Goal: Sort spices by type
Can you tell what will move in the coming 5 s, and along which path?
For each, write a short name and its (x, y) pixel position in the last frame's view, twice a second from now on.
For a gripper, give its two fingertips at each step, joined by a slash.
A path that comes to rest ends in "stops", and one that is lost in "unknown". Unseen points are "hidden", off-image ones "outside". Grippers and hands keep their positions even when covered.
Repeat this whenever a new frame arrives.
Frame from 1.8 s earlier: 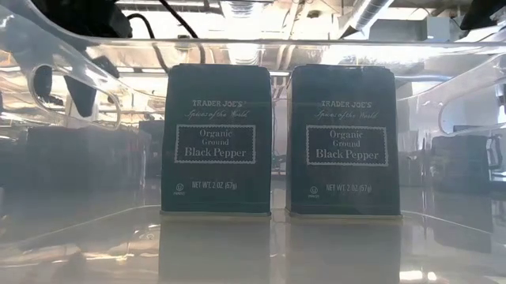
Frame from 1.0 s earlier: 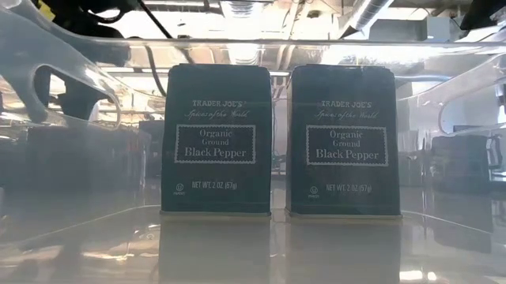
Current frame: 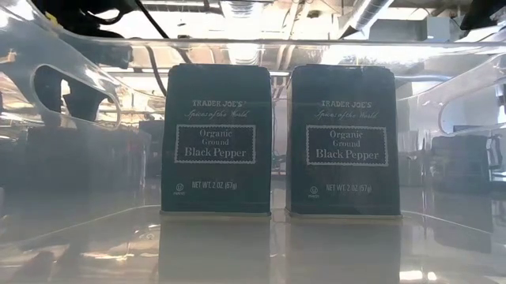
robot's left gripper: (92, 119)/(66, 106) (99, 88)/(76, 64) (74, 62)/(77, 32) (12, 21)/outside outside (13, 8)/outside (34, 9)/outside (45, 19)/outside outside outside outside/(35, 0)
robot's right gripper: (385, 6)/(409, 34) (384, 10)/(408, 36) (390, 14)/(407, 39) (393, 13)/(406, 38) (393, 13)/(404, 37) (384, 4)/(398, 33) (369, 13)/(388, 39) (365, 38)/(385, 58) (374, 48)/(391, 67) (359, 20)/(366, 45) (337, 4)/(336, 32)

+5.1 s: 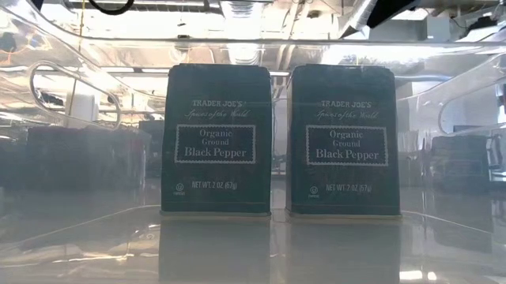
robot's left gripper: outside/(37, 3) outside outside (22, 34)/(104, 13) (108, 73)/(131, 49) (164, 70)/(127, 55) (177, 67)/(150, 50) (189, 61)/(176, 36) (186, 62)/(181, 33) (181, 58)/(155, 22) outside
robot's right gripper: (334, 7)/(331, 33) (371, 46)/(356, 61) (381, 59)/(362, 75) (381, 59)/(362, 76) (367, 51)/(361, 74) (362, 51)/(366, 76) (375, 48)/(366, 69) (381, 62)/(367, 79) (387, 79)/(374, 96) (388, 95)/(375, 109) (388, 95)/(375, 110)

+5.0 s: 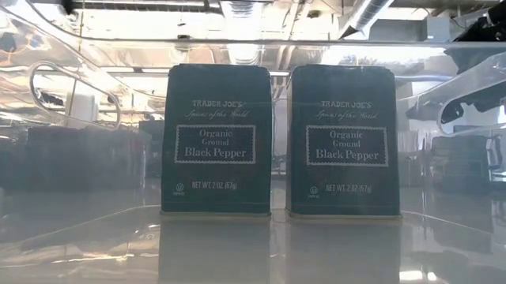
red spice tin: hidden hidden hidden hidden hidden hidden hidden (3, 88) (63, 43) (64, 81) (69, 117)
robot's left gripper: outside outside outside outside outside outside outside outside (63, 38)/(40, 23) (58, 86)/(36, 78) (69, 111)/(48, 104)

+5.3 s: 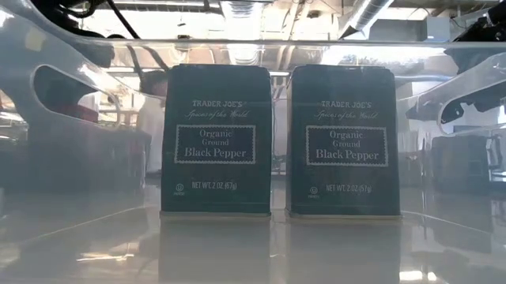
red spice tin: (73, 137) (71, 153) stops
robot's left gripper: (73, 118)/(54, 111) (73, 128)/(54, 123) (73, 128)/(53, 122) (78, 128)/(58, 121) (84, 127)/(68, 120) (84, 127)/(68, 120) (86, 127)/(67, 119) (88, 124)/(69, 115) (92, 89)/(71, 75) (171, 39)/(155, 24) (219, 47)/(218, 35)

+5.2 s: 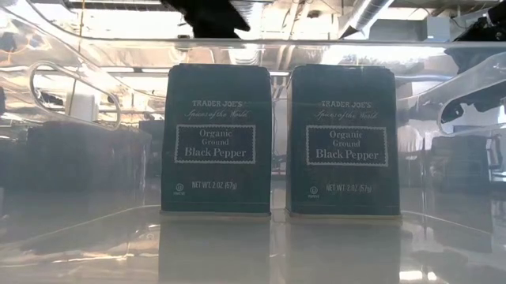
robot's left gripper: (237, 38)/(240, 23) (249, 31)/(256, 10) (249, 31)/(257, 8) (249, 28)/(257, 1) (249, 26)/outside (247, 31)/(254, 5) (244, 32)/(251, 5) (202, 46)/(203, 22) (168, 43)/(163, 19) (161, 55)/(154, 30) (160, 56)/(154, 32)
robot's right gripper: (388, 96)/(375, 109) (388, 101)/(369, 95) (367, 98)/(366, 105) (360, 84)/(363, 95) (360, 81)/(363, 94) (360, 80)/(363, 94) (359, 77)/(363, 94) (353, 63)/(357, 83) (345, 61)/(350, 75) (398, 96)/(395, 106) (420, 131)/(413, 134)

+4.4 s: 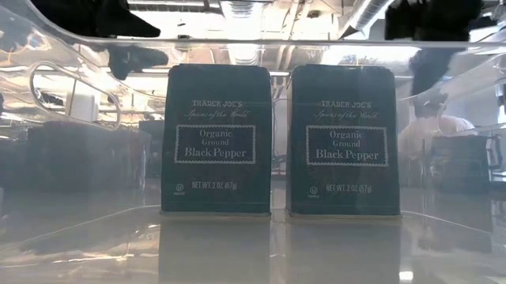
green black pepper tin: (460, 164) (460, 164) (459, 161) (439, 123) (354, 22) (257, 0) hidden hidden hidden hidden (439, 51)
robot's left gripper: (162, 52)/(155, 28) (160, 56)/(154, 32) (160, 57)/(155, 31) (160, 58)/(154, 34) (156, 67)/(150, 45) (154, 59)/(146, 41) (129, 31)/(114, 9) (132, 75)/(117, 60) stops
robot's right gripper: (382, 89)/(382, 101) (424, 122)/(415, 125) (416, 148)/(413, 150) (398, 105)/(397, 111) outside/(296, 5) outside outside outside outside outside (332, 13)/(326, 44)

